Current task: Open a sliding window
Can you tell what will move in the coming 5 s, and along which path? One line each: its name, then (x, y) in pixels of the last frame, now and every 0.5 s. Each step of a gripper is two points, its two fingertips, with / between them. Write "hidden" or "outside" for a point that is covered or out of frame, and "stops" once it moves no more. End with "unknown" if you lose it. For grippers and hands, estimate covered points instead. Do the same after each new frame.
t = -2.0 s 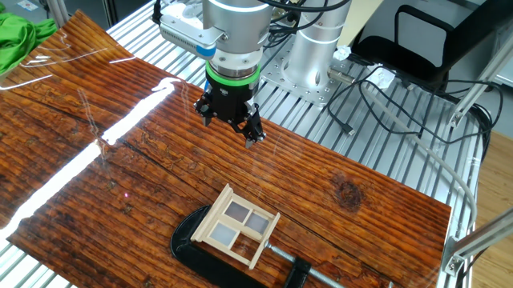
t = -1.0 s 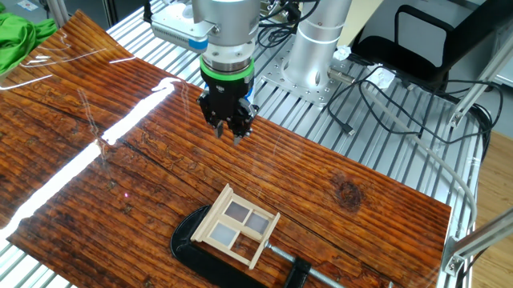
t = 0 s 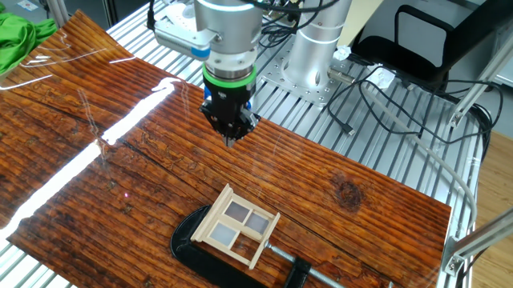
gripper: (230, 145)/(230, 145) (233, 156)/(233, 156) (238, 164)/(238, 164) (242, 175)/(242, 175) (243, 183)/(243, 183) (241, 191)/(241, 191) stops

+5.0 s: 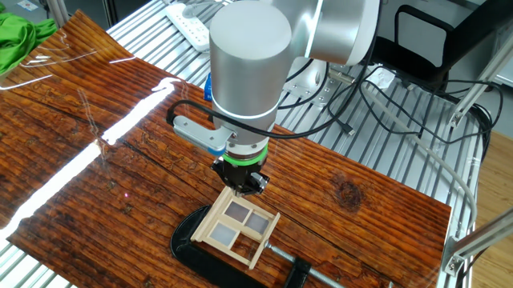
gripper: (239, 193)/(239, 193) (239, 193)/(239, 193) (240, 195)/(240, 195) (242, 207)/(242, 207) (242, 210)/(242, 210) (243, 215)/(243, 215) stops

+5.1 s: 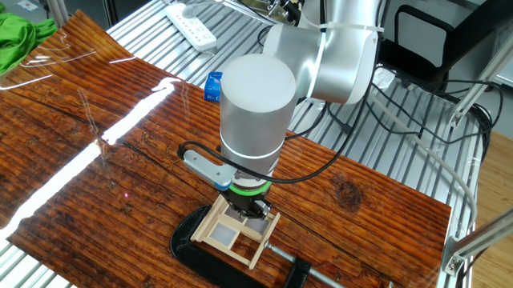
wood-framed sliding window pane: (236, 212) (238, 213) (240, 213) (242, 215) (245, 216) stops
gripper: (244, 215)/(244, 215) (248, 215)/(248, 215) (251, 215)/(251, 215) (256, 214)/(256, 214) (259, 215)/(259, 215) (257, 216)/(257, 216) (251, 214)/(251, 214) (241, 212)/(241, 212) (236, 208)/(236, 208) stops

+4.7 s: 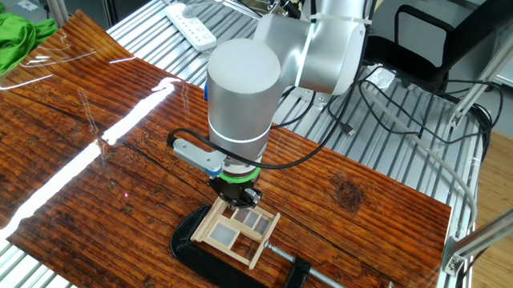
wood-framed sliding window pane: (247, 217) (247, 217) (247, 217) (248, 218) (251, 219) (254, 220) (256, 220) (257, 221) (259, 221) stops
gripper: (235, 206)/(235, 206) (235, 207)/(235, 207) (235, 208)/(235, 208) (237, 208)/(237, 208) (241, 208)/(241, 208) (244, 208)/(244, 208) (246, 208)/(246, 208) (247, 208)/(247, 208) (249, 210)/(249, 210) (252, 211)/(252, 211) (253, 211)/(253, 211)

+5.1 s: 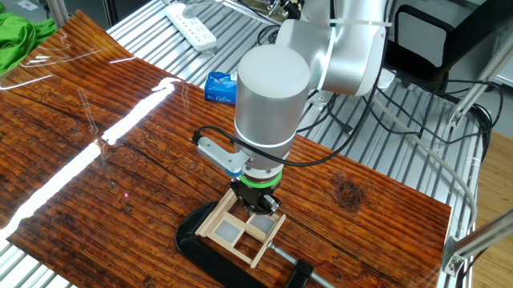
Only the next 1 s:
gripper: (253, 212)/(253, 212) (250, 210)/(250, 210) (235, 208)/(235, 208)

